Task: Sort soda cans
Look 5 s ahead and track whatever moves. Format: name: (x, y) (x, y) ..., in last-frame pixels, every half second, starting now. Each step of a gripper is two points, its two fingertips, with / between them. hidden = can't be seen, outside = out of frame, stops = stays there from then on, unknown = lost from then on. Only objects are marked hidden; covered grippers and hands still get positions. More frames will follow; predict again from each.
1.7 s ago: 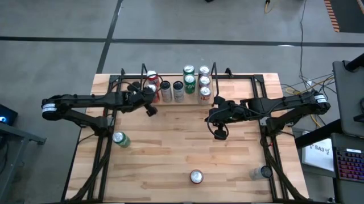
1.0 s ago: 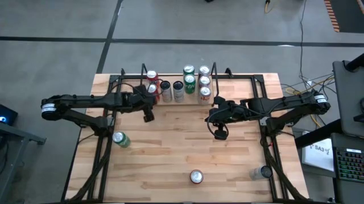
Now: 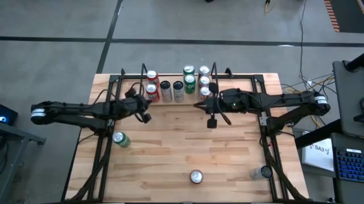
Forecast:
robot's left gripper: (152, 101)/(152, 101) (153, 98)/(153, 98) (153, 96)/(153, 96) (153, 95)/(153, 95) (155, 95)/(155, 95) (157, 97)/(157, 97) (154, 95)/(154, 95) (154, 93)/(154, 93) (157, 94)/(157, 94) (165, 101)/(165, 101) (167, 104)/(167, 104)
robot's right gripper: (194, 107)/(194, 107) (194, 97)/(194, 97) (192, 100)/(192, 100) (191, 100)/(191, 100) (191, 100)/(191, 100) (192, 100)/(192, 100) (192, 100)/(192, 100) (192, 101)/(192, 101) (192, 101)/(192, 101) (192, 101)/(192, 101) (194, 120)/(194, 120)

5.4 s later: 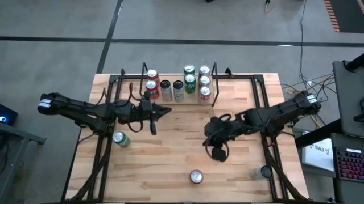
robot's left gripper: (171, 109)/(171, 109) (178, 128)/(178, 128) (181, 140)/(181, 140) (181, 139)/(181, 139) (182, 135)/(182, 135) (181, 130)/(181, 130) stops
robot's right gripper: (203, 144)/(203, 144) (218, 161)/(218, 161) (236, 165)/(236, 165) (257, 164)/(257, 164) (265, 166)/(265, 166) (264, 169)/(265, 168) (265, 170)/(272, 164) (264, 173)/(271, 167) (262, 174)/(272, 166) stops

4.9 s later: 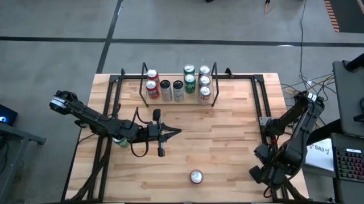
silver can with black top: hidden hidden hidden (245, 160) (230, 144) (211, 121) (200, 112) (193, 113) (185, 115) (181, 115) (178, 114)
robot's left gripper: (182, 130)/(182, 130) (182, 130)/(182, 130) (182, 130)/(182, 130) (182, 130)/(182, 130) (182, 131)/(182, 131) (179, 128)/(179, 128) (181, 124)/(181, 124) (175, 127)/(175, 127) (173, 120)/(173, 121) (172, 109)/(173, 121) (172, 110)/(173, 123)
robot's right gripper: (260, 175)/(272, 166) (258, 176)/(269, 167) (260, 175)/(270, 168) (256, 171)/(264, 166) (233, 149)/(239, 142) (212, 125)/(216, 116) (205, 113)/(209, 105) (198, 118)/(200, 109) (189, 119)/(191, 110) (186, 118)/(188, 109) (182, 117)/(184, 108)

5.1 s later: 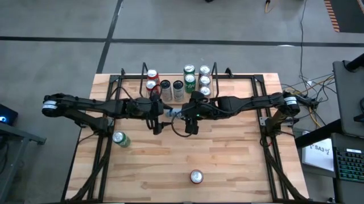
silver can with black top: (177, 113) (176, 113) (176, 112) (174, 109) (172, 107) (170, 107) (168, 108) (170, 107) (172, 107) (175, 99) (174, 80)
robot's left gripper: (172, 109)/(173, 123) (177, 109)/(179, 122) (178, 109)/(180, 119) (177, 105)/(179, 115) (173, 104)/(175, 114) (171, 105)/(172, 116) (171, 103)/(173, 114) (174, 102)/(177, 113) (174, 100)/(178, 112) (171, 96)/(177, 111) (158, 86)/(166, 101)
robot's right gripper: (182, 117)/(184, 108) (180, 117)/(182, 108) (179, 118)/(181, 107) (179, 111)/(181, 97) (185, 110)/(186, 93) (177, 116)/(177, 100) (169, 115)/(169, 99) (167, 113)/(167, 96) (167, 111)/(167, 99) (169, 105)/(170, 93) (170, 82)/(173, 71)

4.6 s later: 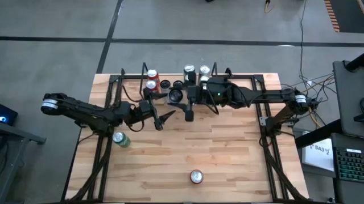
silver can with black top: (175, 97) (174, 76) (170, 63) (169, 61) (168, 63) (168, 66) (168, 69) (168, 70) (170, 63) (173, 65) (172, 72)
black handheld controller: hidden hidden hidden (191, 199) (186, 193) (184, 191) (183, 191) (183, 190) (189, 193) hidden hidden
robot's left gripper: (170, 95)/(176, 110) (155, 84)/(163, 100) (141, 76)/(151, 90) (137, 73)/(149, 86) (137, 73)/(149, 87) (137, 73)/(149, 86) (138, 74)/(149, 87) (138, 74)/(150, 87) (143, 77)/(153, 90) (152, 68)/(159, 82) (168, 69)/(172, 84)
robot's right gripper: (169, 102)/(170, 90) (169, 78)/(172, 67) (163, 63)/(167, 54) (163, 60)/(167, 51) (163, 62)/(167, 53) (164, 64)/(167, 56) (162, 67)/(166, 59) (163, 68)/(166, 60) (163, 65)/(167, 57) (170, 60)/(172, 49) (169, 75)/(171, 64)

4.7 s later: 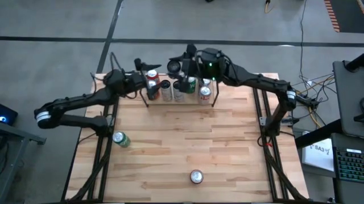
silver can with black top: (174, 70) (171, 73) (168, 76) (167, 81) (168, 88) (168, 96) (173, 94) (174, 95) stops
robot's left gripper: (161, 66)/(167, 80) (171, 69)/(175, 84) (176, 72)/(179, 82) (168, 83)/(168, 94) (167, 94)/(166, 105) (178, 92)/(178, 103) (184, 92)/(184, 104) (185, 92)/(184, 107) (169, 86)/(170, 102) (163, 80)/(163, 96) (168, 83)/(166, 99)
robot's right gripper: (169, 70)/(171, 58) (168, 75)/(171, 64) (167, 78)/(169, 66) (178, 84)/(180, 67) (176, 107)/(176, 92) (176, 109)/(176, 94) (175, 106)/(176, 94) (175, 104)/(176, 94) (178, 102)/(179, 92) (180, 102)/(182, 92) (183, 102)/(184, 92)

